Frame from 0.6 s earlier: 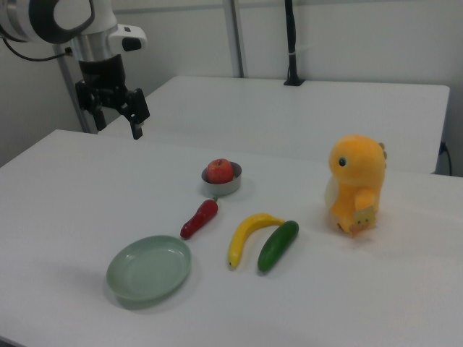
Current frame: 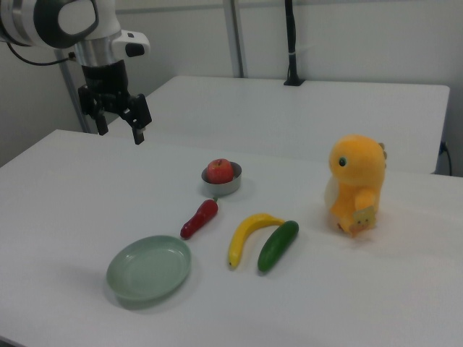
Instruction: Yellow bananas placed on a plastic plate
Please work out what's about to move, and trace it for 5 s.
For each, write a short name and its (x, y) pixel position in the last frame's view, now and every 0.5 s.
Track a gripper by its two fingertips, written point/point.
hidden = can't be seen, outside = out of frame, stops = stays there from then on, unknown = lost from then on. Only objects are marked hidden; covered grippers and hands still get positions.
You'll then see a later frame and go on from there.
gripper: (139, 143)/(106, 135) (140, 143)/(107, 135) (140, 143)/(107, 135) (140, 143)/(107, 135) (141, 144)/(108, 137) (158, 150)/(122, 144) (210, 164)/(176, 160) (237, 189)/(205, 184) (257, 214)/(225, 212) (261, 227)/(230, 225) (259, 234)/(237, 233)

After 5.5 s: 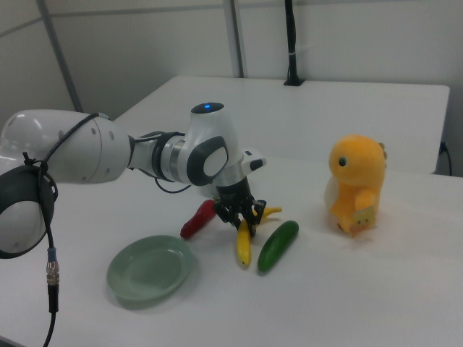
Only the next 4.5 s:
yellow banana: (248, 228) (214, 212) (179, 196) (153, 221) (130, 244) (136, 250) (141, 256) stops
gripper: (253, 234)/(243, 234) (247, 222)/(236, 221) (187, 204)/(175, 203) (134, 220)/(122, 219) (137, 252)/(126, 250) (147, 263)/(137, 261) (153, 266)/(137, 262) (160, 258)/(131, 251) (148, 184)/(118, 178) (121, 141)/(90, 134)

